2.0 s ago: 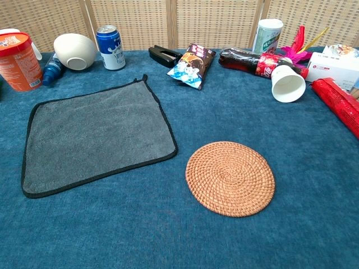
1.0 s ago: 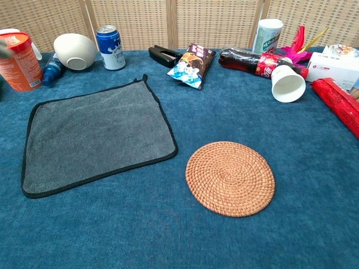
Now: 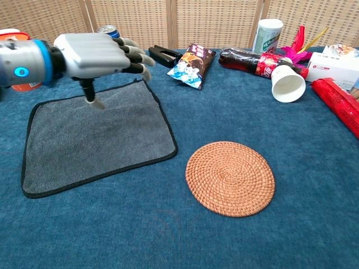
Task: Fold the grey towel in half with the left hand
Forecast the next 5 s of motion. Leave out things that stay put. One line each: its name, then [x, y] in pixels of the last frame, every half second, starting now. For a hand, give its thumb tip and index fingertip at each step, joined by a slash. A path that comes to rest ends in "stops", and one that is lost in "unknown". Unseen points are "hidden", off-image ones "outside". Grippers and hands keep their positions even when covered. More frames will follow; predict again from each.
grey and blue towel: [94, 136] [94, 136] [94, 136] [94, 136] [94, 136] [95, 136] [95, 136] [94, 136] [91, 137] [82, 139] [74, 140]
silver five-fingered robot hand: [104, 109]/[149, 80] [120, 114]/[162, 91] [125, 117]/[167, 96] [130, 121]/[170, 102] [133, 122]/[164, 106] [138, 118]/[159, 107] [145, 112]/[155, 105] [144, 109]/[148, 104] [134, 109]/[136, 105] [97, 118]/[100, 113] [69, 132]/[71, 128]

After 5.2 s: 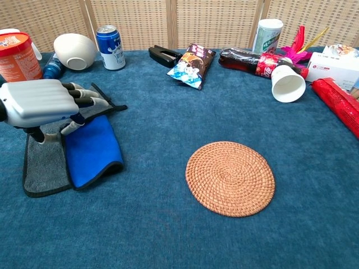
grey and blue towel: [71, 140] [69, 140] [65, 141] [64, 141] stops
silver five-fingered robot hand: [59, 137]/[62, 133] [49, 134]/[53, 130] [37, 135]/[41, 131] [31, 136]/[35, 132] [28, 137]/[52, 124] [21, 136]/[72, 110] [11, 138]/[59, 112] [0, 140]/[37, 122] [0, 119]/[34, 100] [36, 117]/[71, 99] [70, 123]/[96, 107]

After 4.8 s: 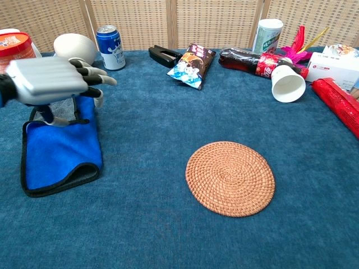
silver five-fingered robot hand: [68, 123]/[98, 106] [75, 121]/[91, 109] [77, 124]/[90, 113] [78, 124]/[83, 116] [80, 119]/[79, 116] [70, 113]/[67, 111] [56, 110]/[53, 106] [54, 109]/[51, 104] [50, 107]/[58, 95] [48, 118]/[93, 78] [59, 128]/[98, 93]

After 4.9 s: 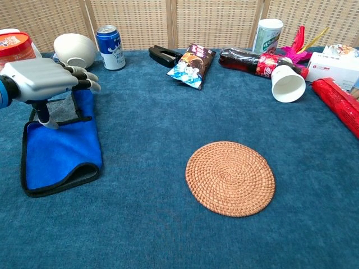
silver five-fingered robot hand: [58, 127]/[99, 90] [62, 131]/[90, 106] [69, 126]/[92, 107] [73, 122]/[90, 107] [73, 121]/[87, 109] [76, 122]/[83, 114] [78, 117]/[81, 113] [79, 116]/[83, 112] [75, 114]/[82, 107] [69, 120]/[88, 105] [71, 120]/[82, 110]

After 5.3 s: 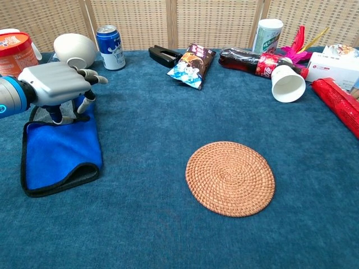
silver five-fingered robot hand: [73, 120]/[79, 113] [72, 118]/[76, 112] [70, 116]/[72, 112] [65, 114]/[66, 110] [54, 110]/[55, 106] [44, 107]/[44, 102] [43, 104]/[43, 99] [42, 101]/[43, 96] [39, 99]/[40, 94] [36, 98]/[39, 94] [33, 98]/[44, 91]

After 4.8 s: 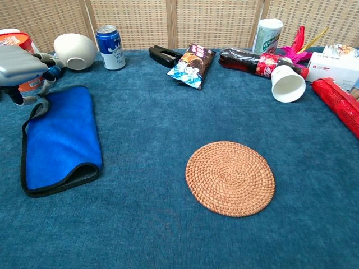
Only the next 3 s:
silver five-fingered robot hand: [36, 99]/[41, 95] [30, 99]/[50, 81] [21, 99]/[56, 60] [3, 91]/[38, 40] outside outside outside

